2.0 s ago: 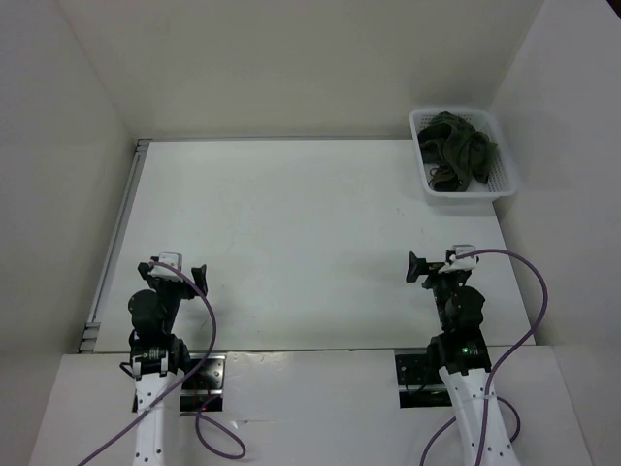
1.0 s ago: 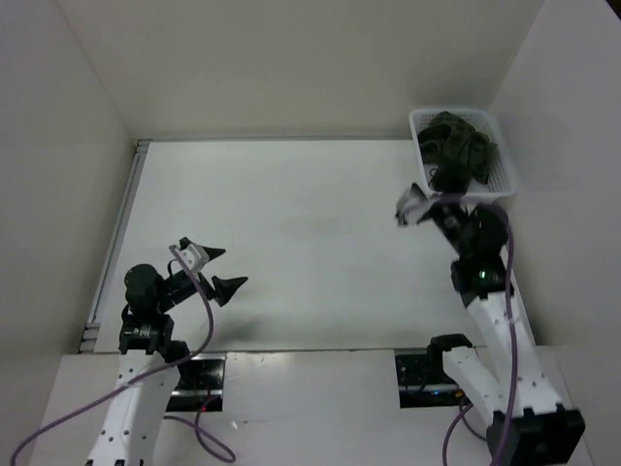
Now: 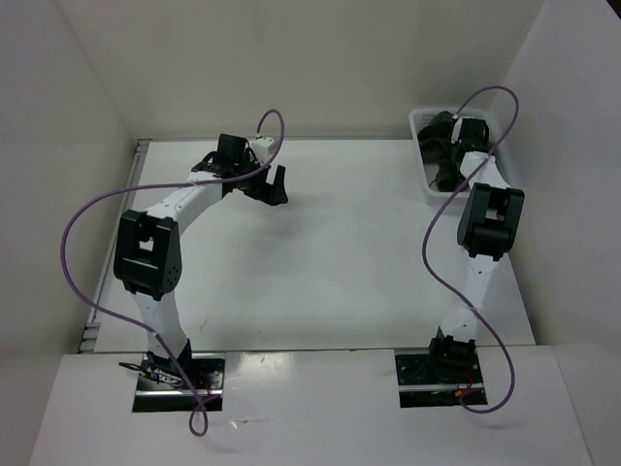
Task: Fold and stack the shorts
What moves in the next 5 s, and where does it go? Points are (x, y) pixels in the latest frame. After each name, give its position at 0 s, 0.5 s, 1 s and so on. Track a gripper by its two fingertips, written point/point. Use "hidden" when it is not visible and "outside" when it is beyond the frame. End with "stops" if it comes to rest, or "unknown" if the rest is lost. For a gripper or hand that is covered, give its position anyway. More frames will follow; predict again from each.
olive green shorts: (454, 150) (383, 138) (303, 128) (293, 204) (293, 204) (293, 204) (294, 192) (260, 133) (293, 169) (283, 208) (294, 216)
robot's left gripper: (265, 191)/(287, 200) (236, 160)/(264, 171) (157, 141)/(193, 144) (195, 189)/(225, 194) (195, 212)/(221, 214) (216, 221)/(226, 221) (217, 191)/(217, 191) (129, 106)/(129, 106) (121, 112)/(121, 112) (184, 149)/(184, 149) (222, 166)/(222, 166)
robot's right gripper: (456, 169)/(457, 169) (455, 41)/(456, 41) (329, 87)/(330, 87) (369, 198)/(393, 202) (309, 194)/(326, 185) (304, 212)/(318, 204) (307, 165)/(307, 165) (372, 89)/(372, 89) (406, 104)/(406, 104) (371, 156)/(371, 156) (364, 165)/(364, 165)

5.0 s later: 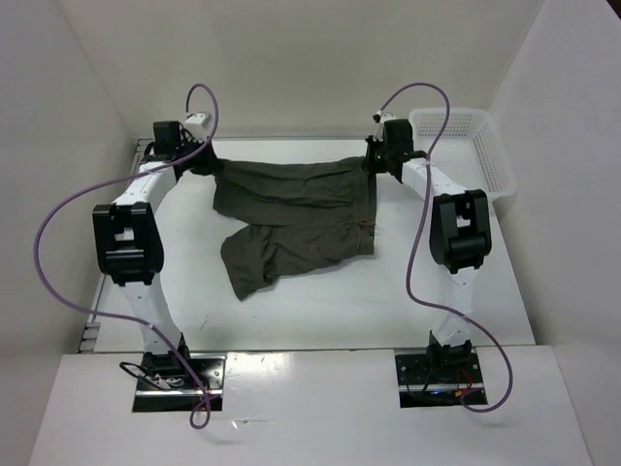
olive green shorts: (294, 217) (294, 211) (294, 211) (294, 210) (289, 203) (287, 200) (287, 199) (287, 199) (284, 203) stops
robot's left gripper: (222, 166)/(222, 166) (204, 155)/(227, 158) (221, 252)/(243, 254) (229, 236)/(240, 238) (214, 198)/(214, 198) (200, 207)/(221, 208) (224, 249)/(244, 251) (233, 247)/(233, 247) (212, 259)/(212, 259) stops
robot's right gripper: (364, 165)/(364, 165) (359, 150)/(385, 146) (360, 225)/(381, 216) (357, 238)/(364, 235) (363, 226)/(363, 226) (353, 210)/(353, 210) (352, 205)/(352, 205) (355, 204)/(355, 204) (356, 208)/(367, 204) (357, 234)/(370, 226) (359, 247)/(371, 238)

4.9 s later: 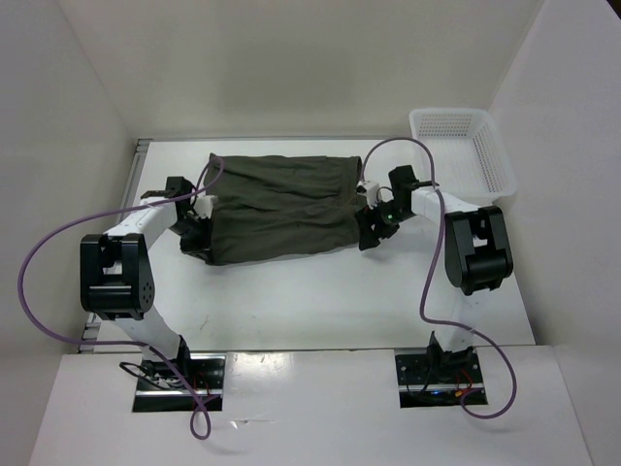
olive green shorts: (282, 206) (280, 207) (285, 222) (289, 242) (290, 252) stops
robot's left gripper: (212, 261)/(212, 261) (211, 268)/(211, 268) (200, 265)/(200, 265) (194, 294)/(210, 295) (197, 227)/(218, 228) (217, 223)/(234, 224) (224, 228)/(224, 228) (199, 236)/(218, 238) (216, 192)/(235, 194) (238, 197)/(238, 197) (219, 146)/(219, 146)
robot's right gripper: (359, 248)/(372, 238) (357, 236)/(357, 235) (372, 259)/(372, 259) (385, 303)/(387, 278) (378, 253)/(391, 231) (370, 212)/(390, 206) (374, 207)/(374, 207) (370, 189)/(370, 189) (368, 192)/(368, 192) (366, 194)/(366, 194) (367, 173)/(367, 173)

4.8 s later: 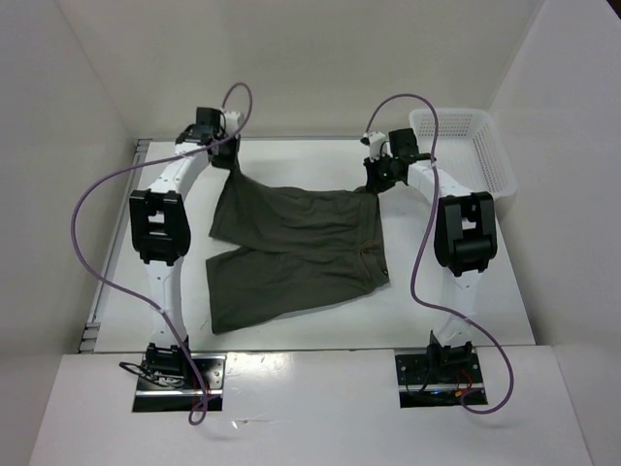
olive green shorts: (292, 251) (293, 255) (295, 260) (298, 269) (301, 276) (302, 277) (303, 266) (293, 228) (289, 215) stops
robot's left gripper: (238, 168)/(238, 168) (215, 216)/(215, 216) (212, 237)/(212, 237) (215, 283)/(215, 283) (206, 292)/(217, 295) (224, 250)/(238, 254) (240, 260)/(248, 264) (234, 218)/(243, 220) (234, 214)/(247, 218) (272, 204)/(284, 211) (293, 217)/(304, 224)
robot's right gripper: (367, 188)/(367, 188) (376, 194)/(376, 194) (378, 238)/(378, 238) (380, 272)/(380, 272) (390, 297)/(388, 276) (360, 250)/(365, 232) (368, 264)/(369, 264) (349, 207)/(350, 206) (354, 182)/(375, 178) (357, 211)/(380, 218) (359, 223)/(375, 231)

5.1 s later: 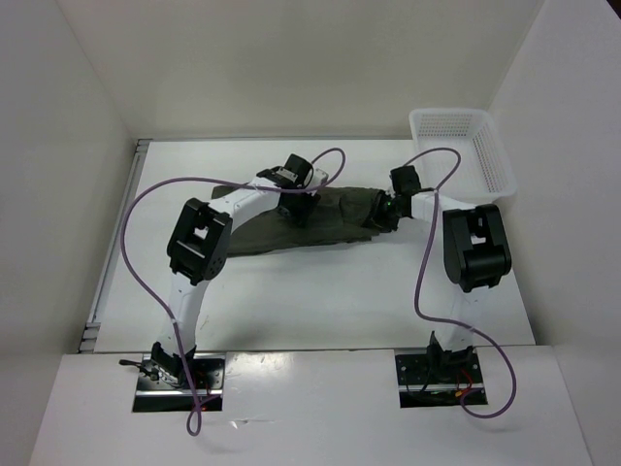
olive green shorts: (290, 218) (292, 217) (339, 203) (347, 197) (327, 202) (316, 204) (312, 204) (308, 205) (307, 205) (310, 204) (313, 203)
robot's left gripper: (292, 219)/(304, 226) (292, 217)/(304, 225) (272, 213)/(290, 224) (281, 218)/(298, 228) (286, 218)/(286, 219) (283, 218)/(284, 218) (266, 215)/(279, 220) (231, 195)/(252, 200) (277, 206)/(294, 214) (277, 211)/(295, 219) (294, 213)/(296, 214)
robot's right gripper: (363, 227)/(368, 230) (368, 215)/(368, 216) (408, 184)/(409, 184) (390, 167)/(391, 166) (333, 191)/(334, 190) (307, 181)/(307, 180) (285, 195)/(297, 190) (292, 219)/(301, 209) (335, 213)/(345, 204) (336, 217)/(345, 208) (338, 220)/(346, 211)

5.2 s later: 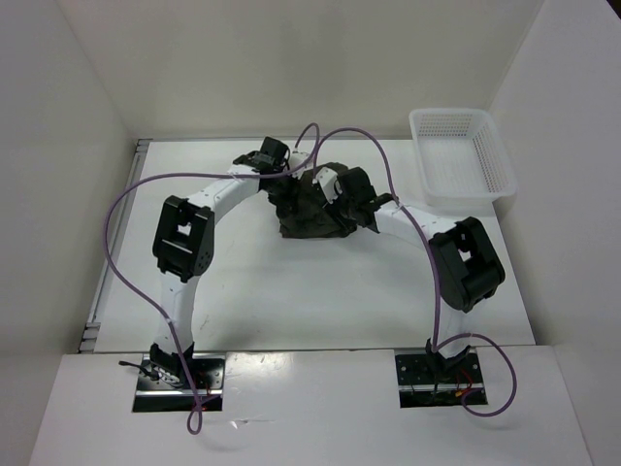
olive green shorts: (314, 203) (306, 203) (294, 220) (292, 220) (289, 219) (287, 218) (287, 214) stops
robot's left gripper: (298, 212)/(298, 212) (282, 195)/(282, 195) (266, 246)/(266, 246) (259, 244)/(259, 244) (257, 242)/(257, 242) (252, 239)/(252, 239) (247, 237)/(247, 237) (237, 232)/(250, 238) (217, 171)/(249, 181) (143, 220)/(179, 219) (138, 224)/(174, 222)
robot's right gripper: (338, 221)/(346, 211) (340, 227)/(348, 217) (335, 228)/(342, 218) (307, 168)/(317, 160) (304, 188)/(313, 181) (310, 189)/(310, 189) (321, 167)/(321, 167) (319, 164)/(338, 156) (371, 169)/(401, 153) (416, 224)/(452, 215) (417, 226)/(454, 217)

